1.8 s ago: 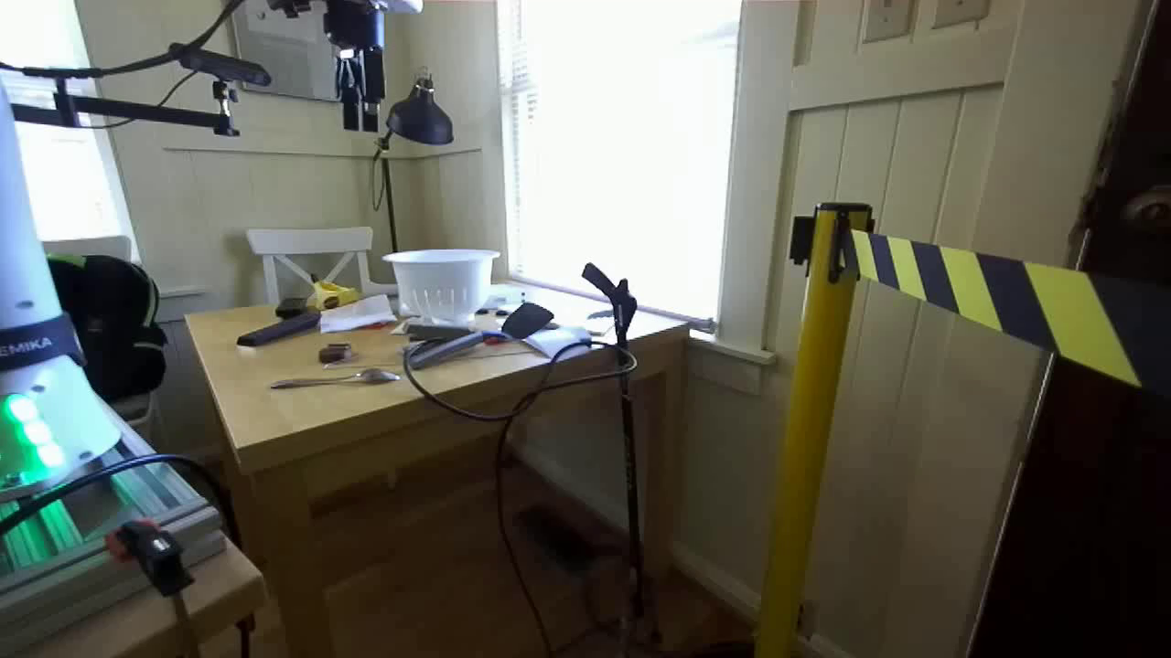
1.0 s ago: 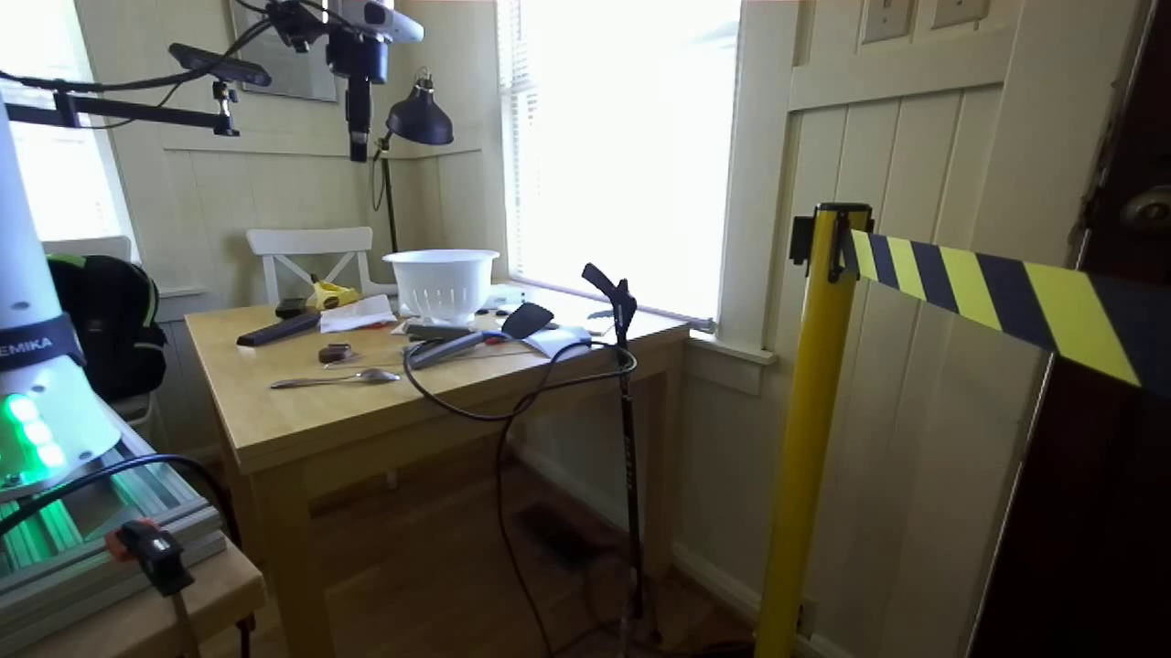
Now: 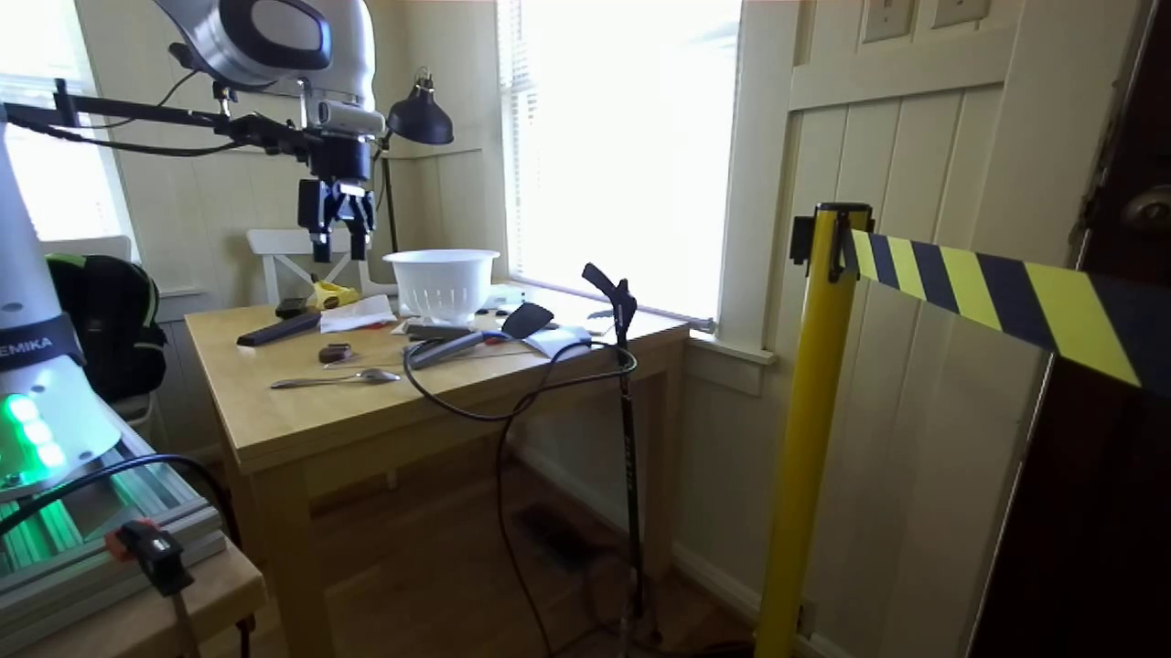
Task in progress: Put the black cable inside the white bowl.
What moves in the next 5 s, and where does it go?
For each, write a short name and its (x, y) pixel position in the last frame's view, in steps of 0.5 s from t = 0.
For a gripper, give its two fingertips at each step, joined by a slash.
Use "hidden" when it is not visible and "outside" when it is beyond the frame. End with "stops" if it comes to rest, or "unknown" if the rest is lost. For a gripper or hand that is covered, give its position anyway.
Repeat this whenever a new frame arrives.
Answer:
black cable: (510, 417) (510, 417) (510, 417) (510, 417) (510, 417) (510, 418) (472, 484) (453, 500) (442, 502) (429, 509) (424, 508)
gripper: (328, 262)/(360, 260) (330, 298)/(379, 296) (347, 351)/(404, 345) (367, 370)/(423, 363) (383, 383)/(435, 375) (405, 386)/(434, 381) (415, 384)/(420, 383) (376, 357)/(381, 356) (344, 348)/(349, 348) (343, 347)/(347, 346) (333, 338)/(336, 337)

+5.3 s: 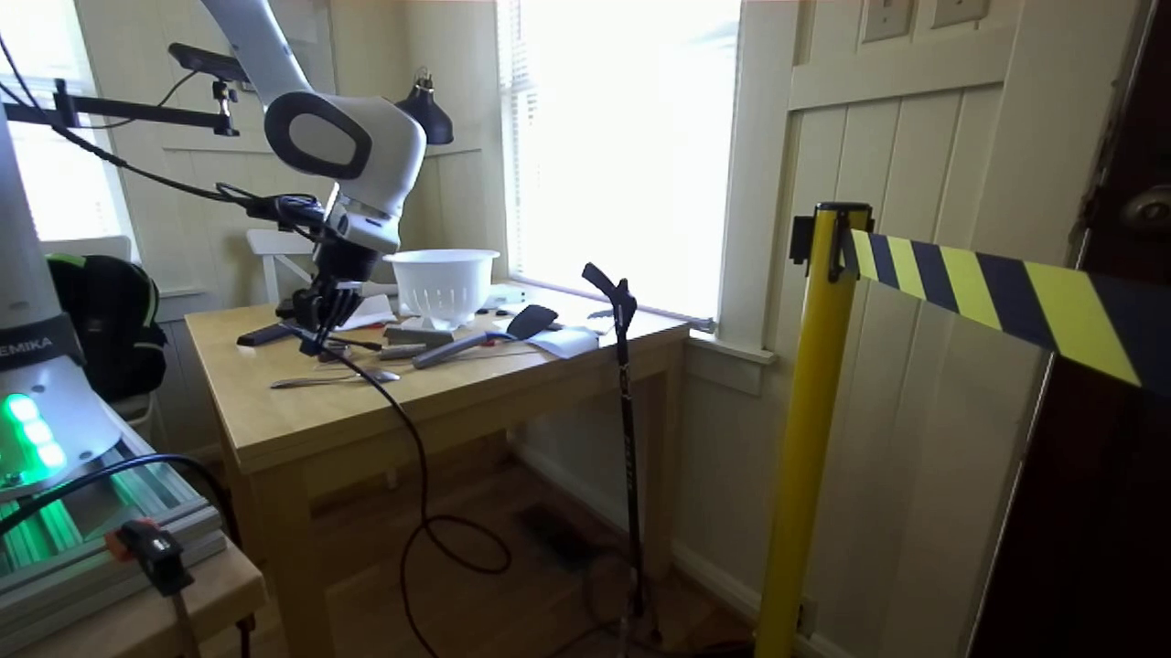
black cable: (424, 504) (430, 473) (505, 387) (549, 282) (573, 211) (567, 204) (557, 144) (517, 128) (478, 128) (479, 128) (477, 138)
gripper: (311, 354)/(314, 353) (372, 296)/(376, 295) (425, 170)/(429, 169) (470, 33)/(474, 31) outside outside outside outside outside outside outside

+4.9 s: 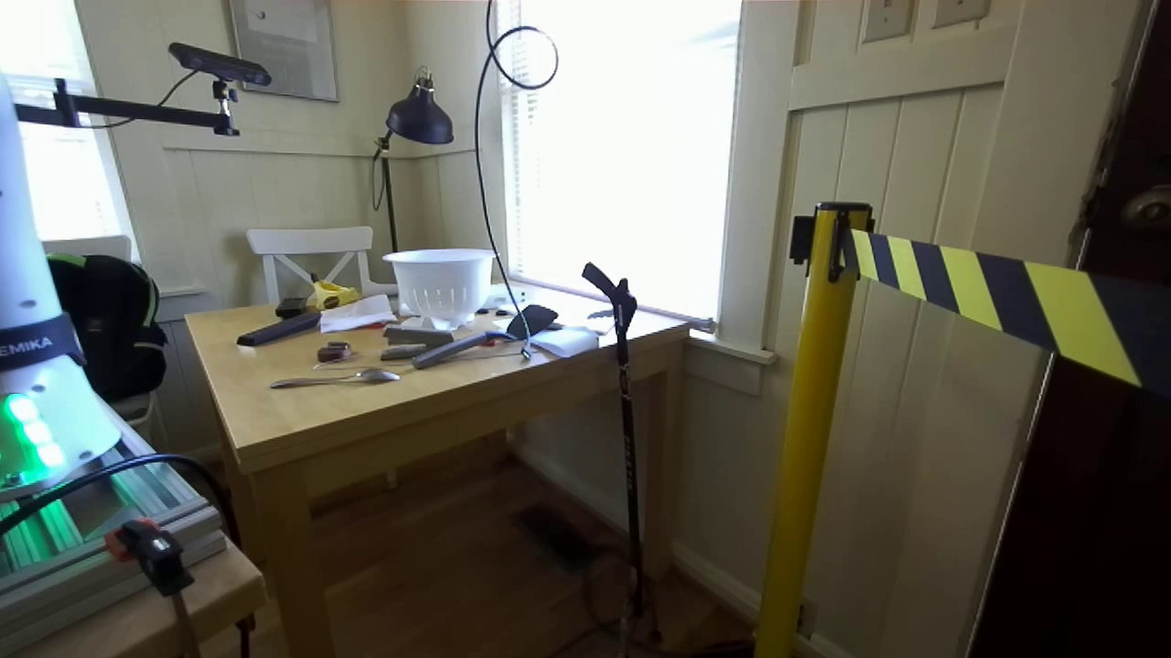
black cable: (479, 128) (469, 166) (453, 185) (437, 202) (434, 205) (448, 224) (461, 245) (461, 247) (465, 247) (483, 255) (501, 263)
gripper: outside outside outside (346, 6)/(349, 5) (345, 11)/(348, 9) (362, 51)/(365, 49) (380, 101)/(383, 99) (345, 143)/(349, 143) (339, 154)/(343, 154) (365, 175)/(369, 174) (402, 232)/(406, 231)

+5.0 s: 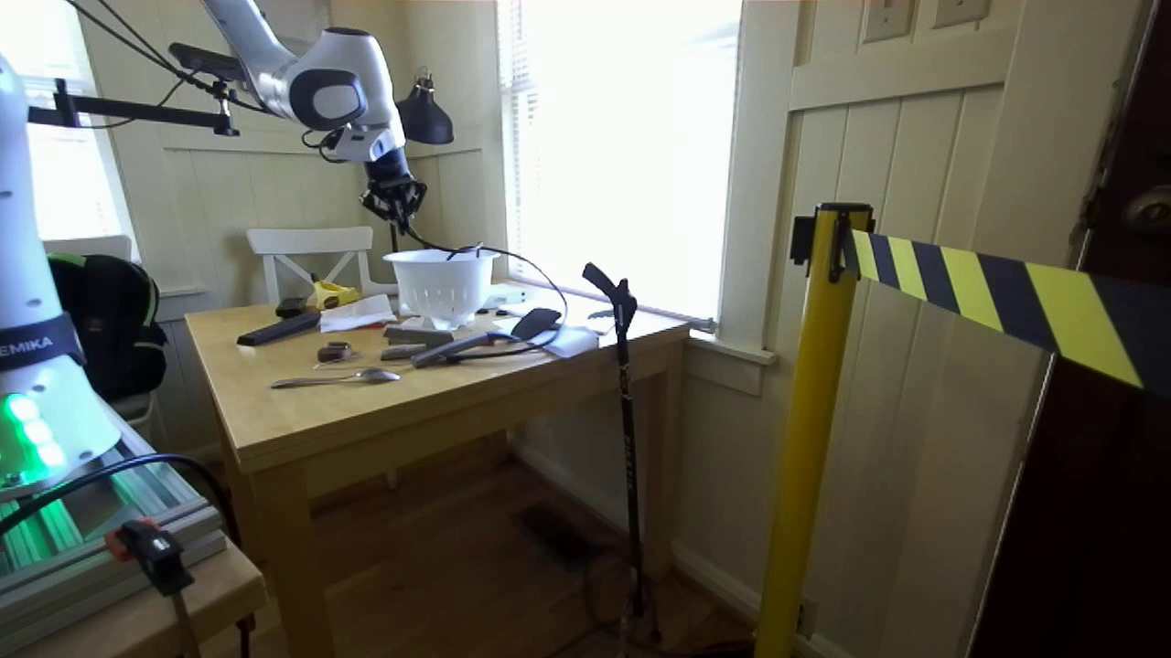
gripper: (402, 232)/(406, 231) (414, 251)/(418, 250) (409, 256)/(413, 255) (405, 270)/(409, 269) (434, 244)/(437, 243) (403, 236)/(406, 234) (394, 259)/(397, 258) (415, 266)/(422, 263) (411, 231)/(439, 225) (403, 184)/(443, 180) (398, 163)/(442, 158)

